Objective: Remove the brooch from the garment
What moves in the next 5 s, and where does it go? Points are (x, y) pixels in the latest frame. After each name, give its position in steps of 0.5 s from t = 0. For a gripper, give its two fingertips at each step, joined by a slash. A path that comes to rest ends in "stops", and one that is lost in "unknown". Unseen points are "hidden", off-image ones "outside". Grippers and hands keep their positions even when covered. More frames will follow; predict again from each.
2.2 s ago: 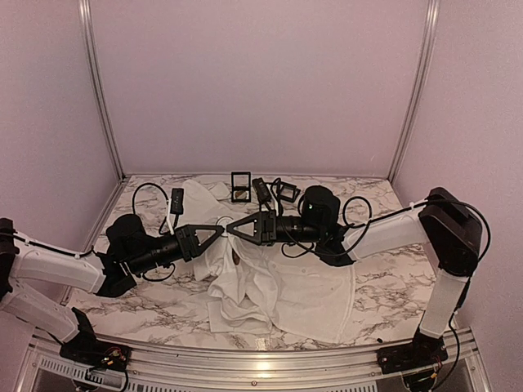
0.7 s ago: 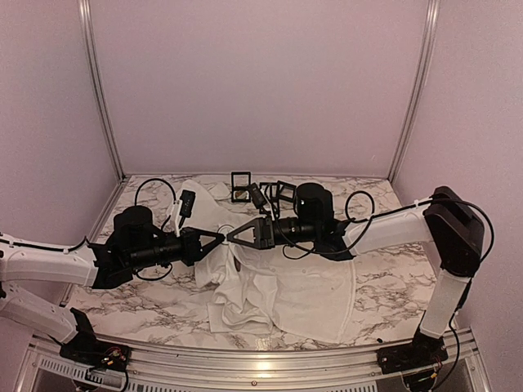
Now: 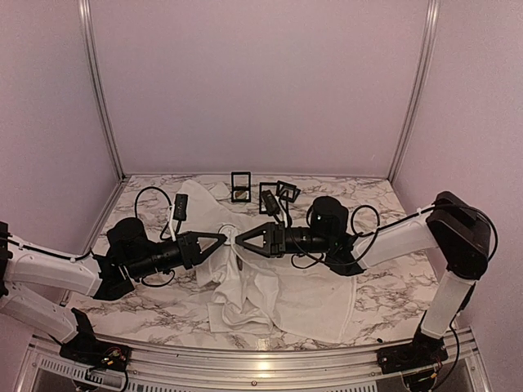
blue round brooch: (228, 234) (227, 236) (215, 268) (197, 281) (192, 271) (216, 220) (233, 194) (242, 189) (248, 186) stops
red round brooch: (239, 262) (237, 264) (229, 284) stops
left gripper: (226, 237)/(226, 238) (226, 238)/(226, 239) (213, 268)/(213, 270) (197, 280)/(196, 282) (191, 270)/(190, 272) (214, 220)/(214, 222) (231, 195)/(231, 197) (240, 191)/(240, 192) (247, 188)/(247, 190) stops
right gripper: (235, 238)/(235, 240) (235, 237)/(235, 238) (236, 245)/(236, 246) (237, 244)/(237, 246) (237, 238)/(237, 239) (243, 220)/(243, 222) (247, 205)/(247, 207) (248, 195)/(248, 197) (248, 189)/(248, 190) stops

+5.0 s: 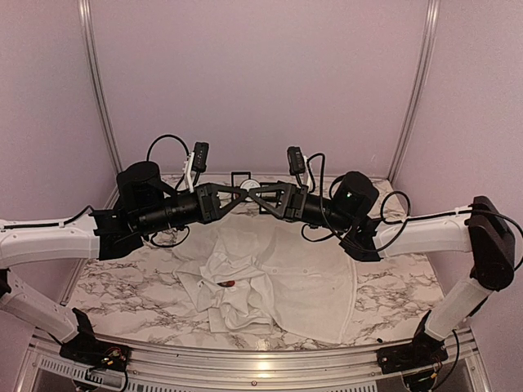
blue round brooch: (250, 189) (250, 188) (249, 187) (244, 188) (238, 189) hidden (236, 215) (234, 210) stops
left gripper: (248, 192)/(248, 194) (248, 190)/(248, 192) (248, 189)/(248, 191) (242, 190)/(242, 191) (233, 192)/(234, 193) (228, 202)/(229, 204) (230, 216)/(232, 217) stops
right gripper: (249, 191)/(249, 193) (250, 189)/(250, 191) (251, 187)/(251, 189) (254, 183)/(253, 186) (258, 175)/(257, 178) (259, 170)/(258, 173) (246, 188)/(245, 191) (240, 200)/(238, 204) (243, 198)/(241, 202) (241, 200)/(240, 203) (239, 202)/(237, 206)

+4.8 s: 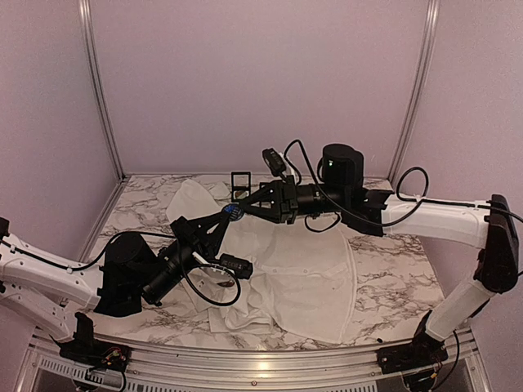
blue round brooch: (233, 212) (232, 212) (231, 212) (235, 204) (247, 197) (264, 199) (270, 197) (269, 198) (268, 202) stops
left gripper: (227, 213)/(229, 215) (227, 213)/(228, 215) (225, 210)/(229, 220) (217, 194)/(230, 225) (192, 173)/(226, 207) (171, 176)/(209, 189) (163, 182)/(199, 184) (164, 185)/(198, 185) stops
right gripper: (239, 202)/(238, 206) (238, 203)/(237, 206) (237, 204)/(237, 207) (242, 199)/(242, 201) (254, 192)/(254, 195) (269, 196)/(269, 197) (275, 194)/(275, 195) (274, 195)/(274, 197) (273, 199)/(273, 201) stops

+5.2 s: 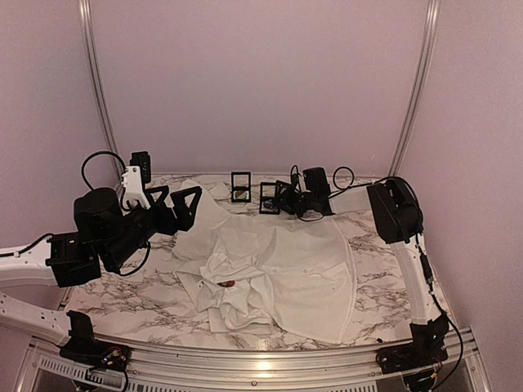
red round brooch: (226, 283) (226, 283) (226, 283) (226, 283) (226, 283) (226, 283) (226, 283) (226, 283) (226, 283) (224, 280) (218, 255)
left gripper: (168, 187)/(201, 188) (170, 189)/(204, 190) (172, 191)/(206, 192) (178, 195)/(209, 196) (178, 201)/(203, 202) (166, 211)/(188, 215) (164, 209)/(186, 214) (163, 208)/(186, 214) (165, 210)/(188, 217) (169, 212)/(192, 220) (173, 203)/(200, 213)
right gripper: (273, 199)/(273, 203) (275, 198)/(277, 204) (276, 196)/(279, 204) (278, 193)/(281, 200) (269, 196)/(272, 203) (237, 232)/(245, 238) (238, 268)/(248, 274) (238, 277)/(249, 284) (240, 279)/(250, 286) (238, 271)/(240, 273) (233, 235)/(234, 237)

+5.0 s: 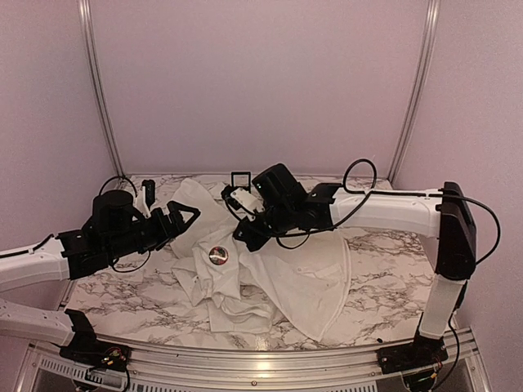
red round brooch: (218, 256) (213, 252) (208, 249) (207, 249) (206, 248) (203, 245) (200, 241) (192, 220) (189, 217) (205, 219) (215, 221)
left gripper: (172, 203)/(199, 212) (178, 213)/(206, 226) (184, 221)/(211, 237) (191, 223)/(213, 239) (195, 229)/(208, 240) (202, 243)/(203, 246) (200, 239)/(201, 242) (192, 220)/(193, 223) (187, 218)/(188, 221) (203, 221)/(203, 223) (213, 221)/(214, 224)
right gripper: (233, 235)/(235, 237) (227, 231)/(228, 233) (220, 228)/(221, 230) (212, 228)/(213, 230) (208, 224)/(209, 226) (208, 221)/(209, 224) (212, 224)/(214, 229) (211, 235)/(215, 240) (211, 241)/(215, 246) (221, 229)/(224, 234) (220, 220)/(222, 225)

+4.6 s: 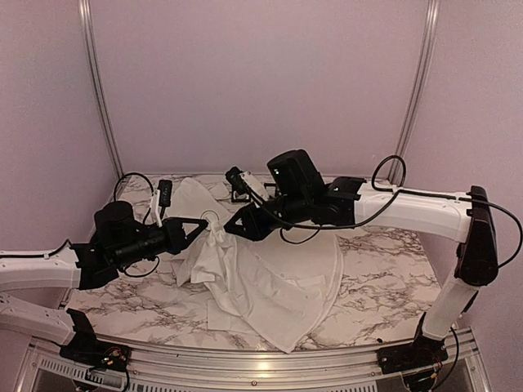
red round brooch: (210, 220) (216, 223) (217, 230) (218, 239) (221, 248) (223, 252) (224, 252) (224, 252) (226, 256) (233, 257) (240, 255)
left gripper: (207, 221)/(208, 224) (214, 222)/(215, 225) (216, 228)/(216, 230) (216, 238)/(216, 240) (219, 246)/(219, 248) (221, 249)/(221, 251) (222, 250)/(221, 251) (222, 250)/(221, 252) (223, 253)/(222, 255) (230, 255)/(230, 256) (237, 253)/(237, 255)
right gripper: (224, 226)/(227, 231) (220, 223)/(222, 227) (221, 239)/(224, 243) (229, 241)/(232, 246) (228, 237)/(231, 243) (230, 238)/(233, 243) (226, 261)/(229, 265) (228, 268)/(231, 271) (236, 255)/(237, 258) (241, 250)/(242, 253) (247, 248)/(248, 250)

